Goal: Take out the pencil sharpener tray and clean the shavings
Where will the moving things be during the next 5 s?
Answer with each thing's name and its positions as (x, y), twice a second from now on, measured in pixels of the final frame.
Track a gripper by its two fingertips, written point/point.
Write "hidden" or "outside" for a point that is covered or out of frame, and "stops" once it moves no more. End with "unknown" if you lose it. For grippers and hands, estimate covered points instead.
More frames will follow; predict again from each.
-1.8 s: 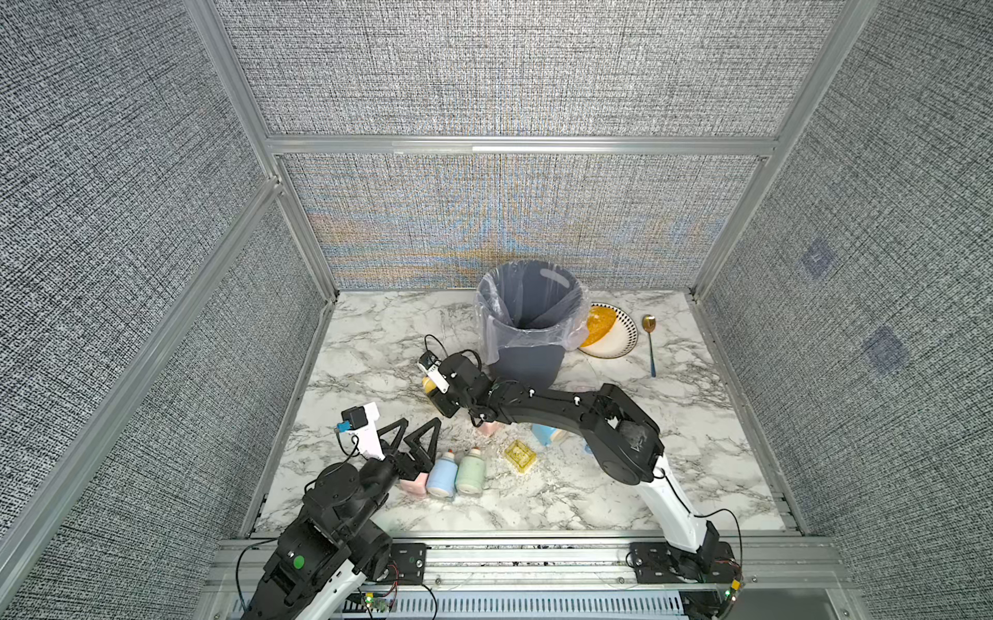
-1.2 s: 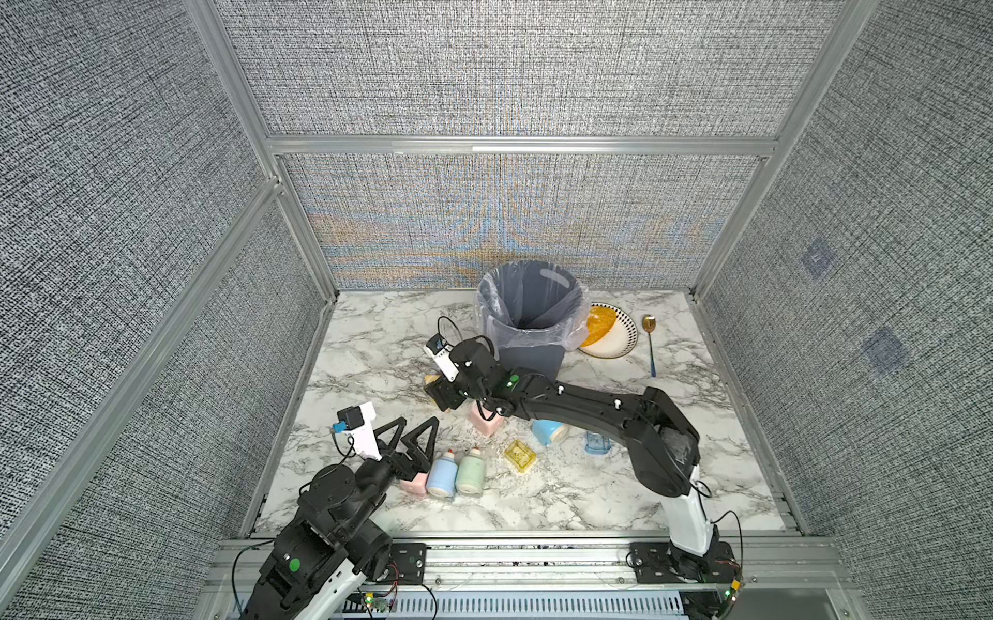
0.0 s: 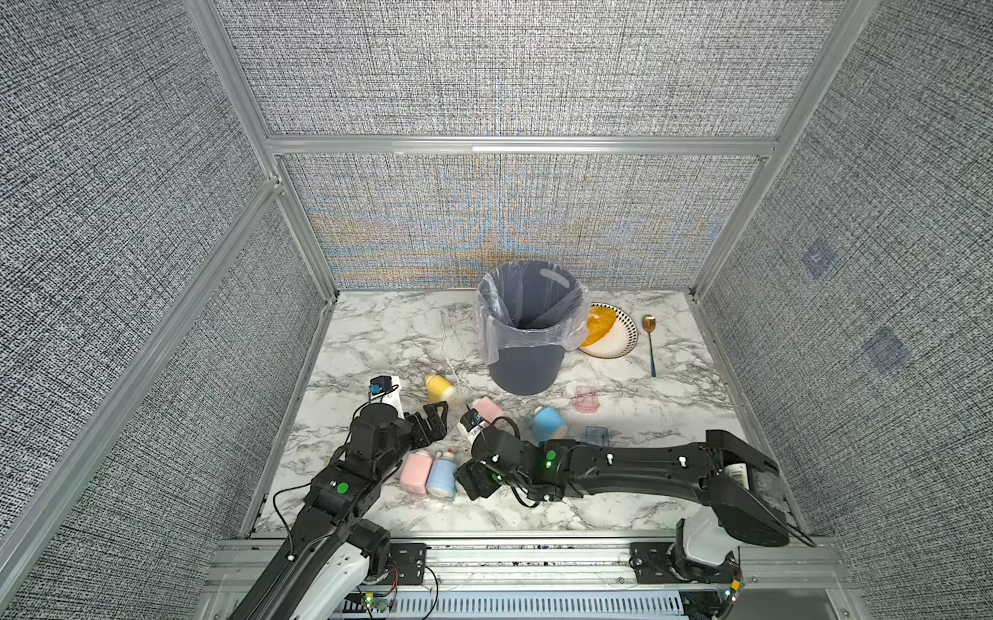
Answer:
pale green pencil sharpener: (470, 473) hidden hidden hidden hidden (498, 445) (521, 429) (535, 419) stops
left gripper: (428, 406)/(447, 403) (428, 405)/(447, 401) (430, 403)/(450, 400) (431, 406)/(452, 403) (433, 406)/(453, 405) (441, 405)/(459, 401) (458, 403)/(473, 405) (484, 401)/(496, 406) (500, 399)/(513, 411) (514, 399)/(527, 418) (518, 408)/(531, 431)
right gripper: (456, 477)/(482, 467) (459, 482)/(484, 473) (467, 482)/(490, 473) (464, 481)/(487, 471) (470, 479)/(493, 468) (492, 459)/(514, 443) (517, 443)/(537, 428) (531, 431)/(549, 414) (538, 427)/(553, 408) (543, 425)/(556, 404) (545, 433)/(557, 410)

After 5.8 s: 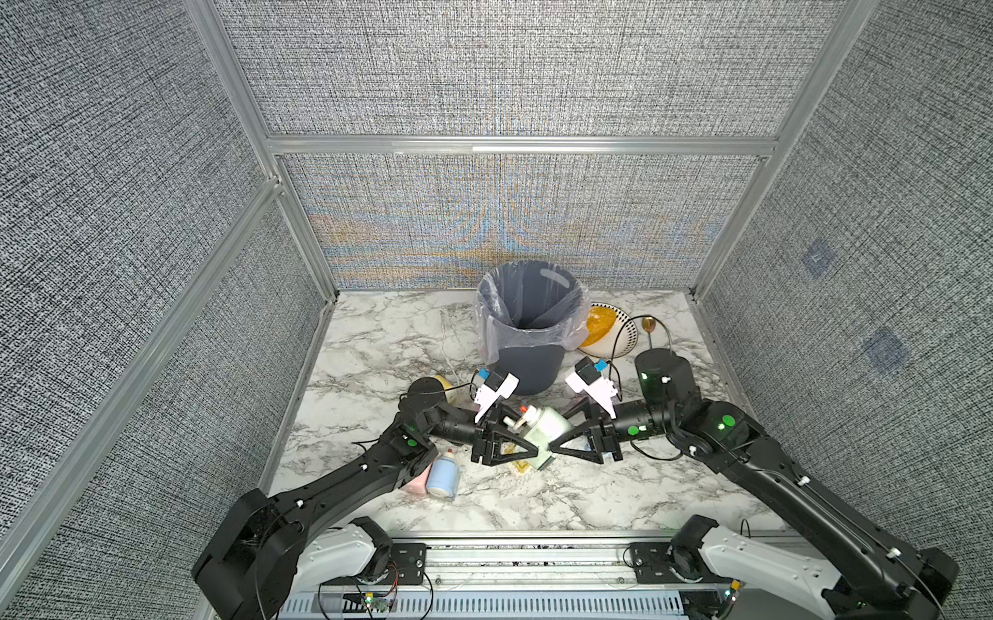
pale green pencil sharpener: (541, 434) (538, 434) (532, 427) (522, 416) (519, 395) stops
clear gray shavings tray: (548, 454) (544, 454) (541, 449) (533, 436) (531, 418) stops
left gripper: (524, 423)/(538, 453) (519, 425)/(536, 452) (515, 423)/(530, 450) (507, 417)/(522, 438) (508, 401)/(521, 416) stops
right gripper: (548, 446)/(560, 419) (544, 447)/(558, 419) (543, 440)/(552, 410) (549, 432)/(557, 405) (550, 430)/(556, 406) (547, 434)/(546, 409) (541, 428)/(541, 401) (533, 417)/(539, 394) (530, 416)/(537, 396) (532, 424)/(538, 402) (536, 424)/(539, 402)

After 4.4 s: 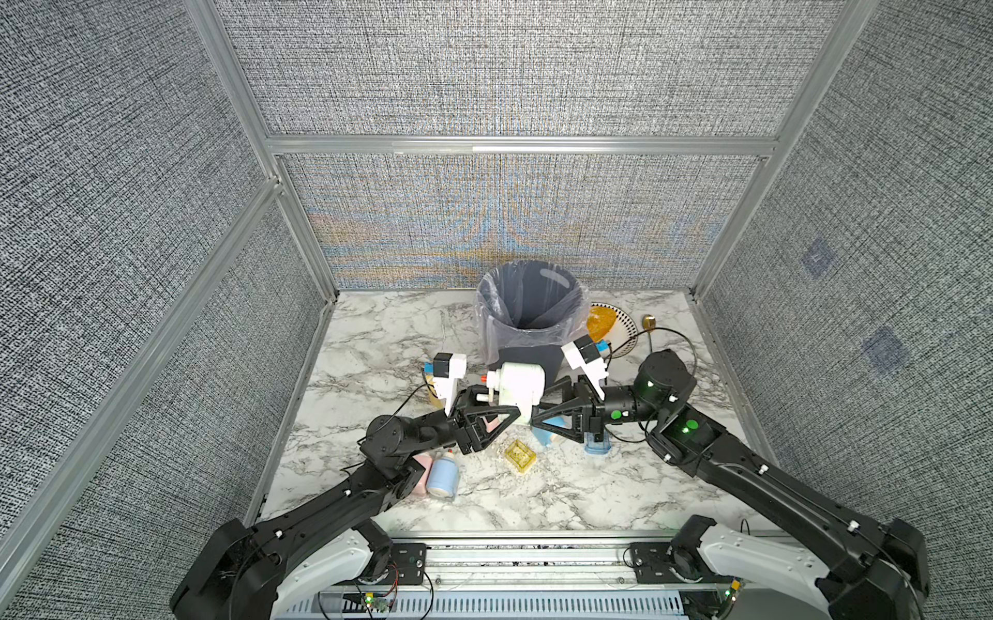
clear gray shavings tray: (531, 412) (533, 415) (534, 414) (534, 412) (534, 411) (537, 412) (543, 415) (549, 409) (559, 405) (564, 388) (561, 358)
right gripper: (531, 422)/(537, 400) (535, 424)/(539, 402) (540, 423)/(540, 401) (538, 422)/(540, 400) (537, 416)/(540, 399) (538, 416)/(541, 400) (546, 422)/(548, 401) (559, 422)/(560, 398) (567, 416)/(568, 394) (570, 394)/(575, 376) (566, 361)/(573, 348)

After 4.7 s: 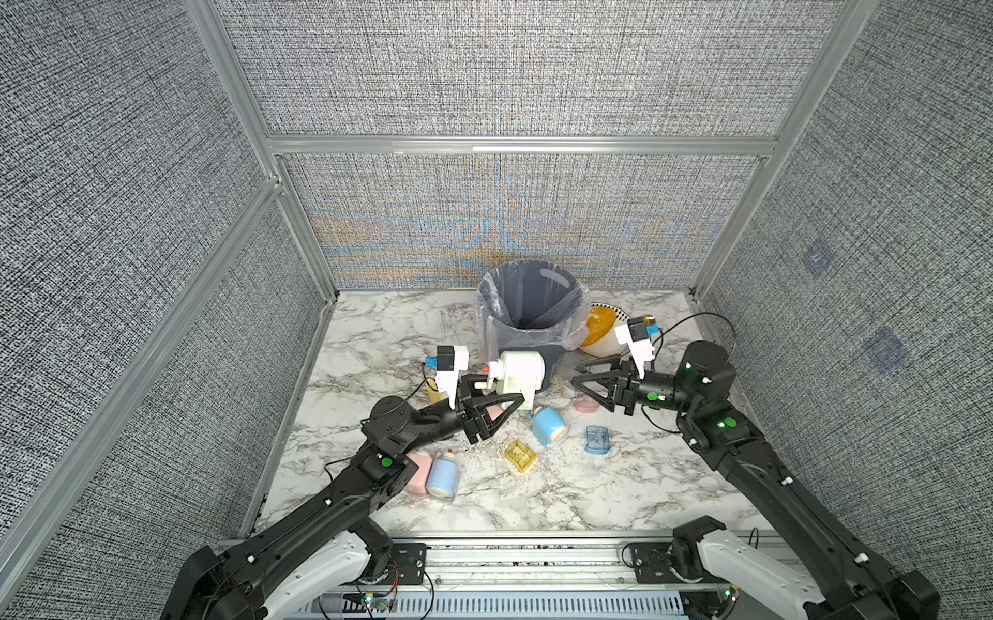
pale green pencil sharpener: (518, 375) (505, 384) (493, 390) (487, 391) (484, 394) (481, 395) (482, 395) (482, 395) (476, 394) (469, 392) (461, 397)
clear gray shavings tray: (566, 378) (558, 344) (550, 310) (539, 299) (534, 314) (534, 313) (534, 312) (529, 309) (528, 342) (529, 384) (512, 436)
left gripper: (511, 384)/(524, 397) (498, 393)/(512, 406) (487, 400)/(501, 412) (482, 402)/(496, 414) (479, 403)/(493, 416) (477, 404)/(491, 417) (476, 405)/(490, 416) (476, 405)/(490, 415) (471, 403)/(485, 412) (464, 401)/(479, 408) (455, 406)/(470, 414)
right gripper: (571, 381)/(577, 366) (562, 347)/(569, 337) (555, 312)/(561, 311) (544, 293)/(548, 309) (543, 303)/(543, 330) (543, 301)/(542, 329) (543, 299)/(541, 327) (538, 297)/(537, 325) (532, 333)/(535, 349) (526, 379)/(535, 380) (515, 440)/(526, 428)

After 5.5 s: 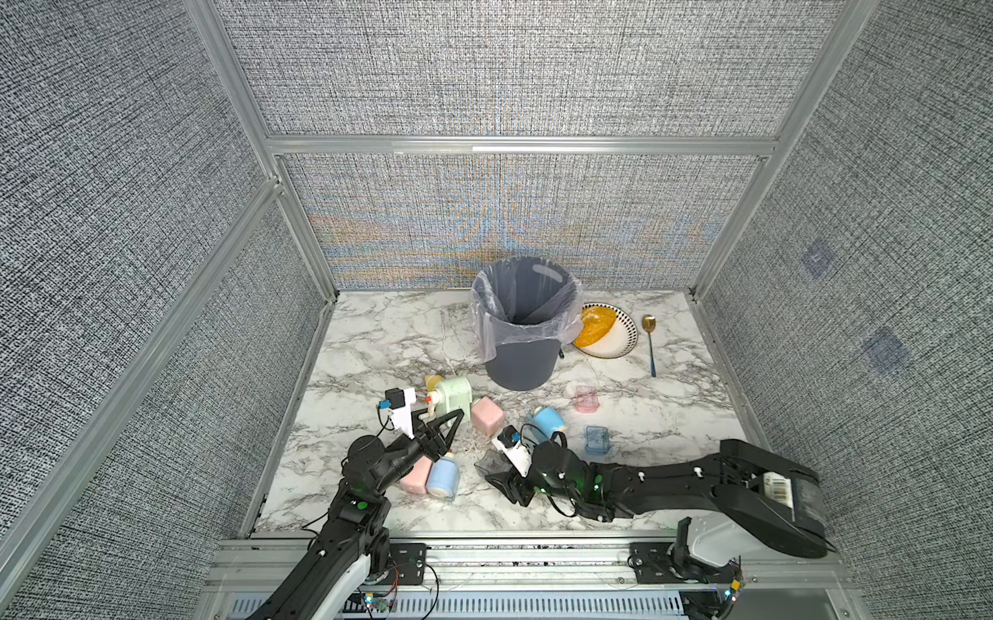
pale green pencil sharpener: (452, 398) (458, 398) (464, 401) (481, 405) (490, 410) (499, 416) (489, 414) (456, 414) (431, 425) stops
left gripper: (447, 406)/(462, 411) (452, 406)/(467, 414) (456, 409)/(472, 419) (472, 409)/(486, 422) (479, 413)/(493, 429) (487, 417)/(501, 436) (458, 412)/(482, 423) (408, 412)/(442, 410) (386, 420)/(420, 412) stops
right gripper: (486, 477)/(503, 462) (481, 473)/(498, 460) (479, 471)/(501, 454) (501, 423)/(515, 388) (501, 421)/(515, 391) (500, 419)/(515, 394) (484, 414)/(500, 394) (449, 418)/(467, 401) (427, 434)/(444, 417) (430, 434)/(451, 417) (432, 450)/(456, 433)

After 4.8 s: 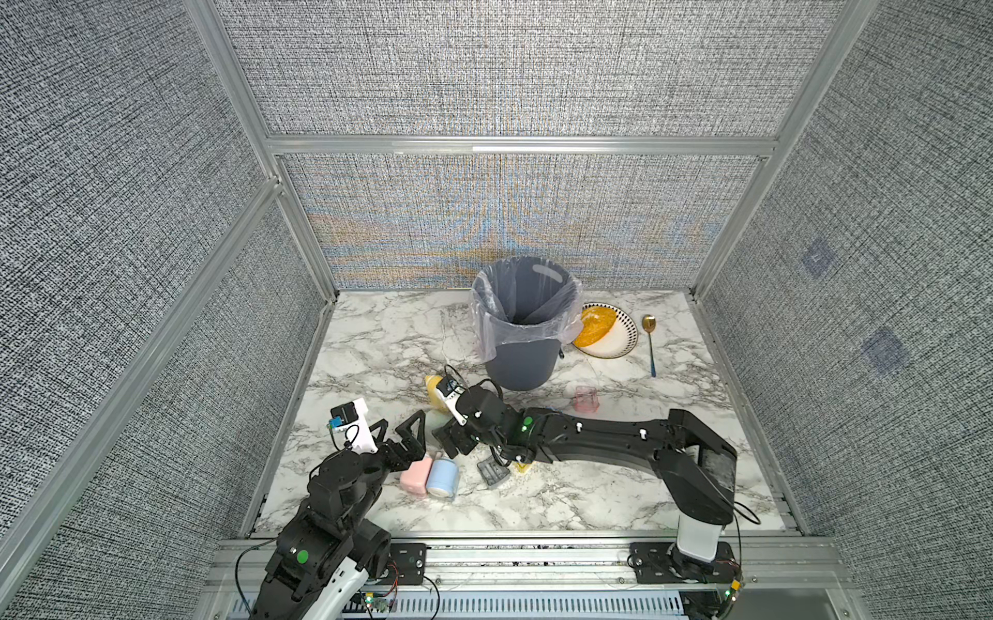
light blue pencil sharpener: (442, 476) (442, 476) hidden hidden hidden (472, 450) (531, 413) (528, 429) (522, 439) (518, 441) (512, 440)
left gripper: (386, 420)/(422, 411) (385, 422)/(421, 411) (384, 423)/(420, 411) (385, 423)/(421, 411) (392, 421)/(427, 411) (415, 413)/(446, 411) (469, 404)/(487, 418) (502, 413)/(512, 438) (510, 430)/(522, 462) (505, 432)/(519, 460) (498, 432)/(512, 457)
right gripper: (431, 434)/(455, 417) (427, 466)/(453, 452) (423, 480)/(451, 468) (432, 483)/(456, 472) (440, 481)/(463, 468) (466, 462)/(488, 446) (526, 422)/(545, 404) (528, 438)/(543, 414) (523, 450)/(536, 422) (528, 451)/(538, 419) (537, 448)/(541, 411)

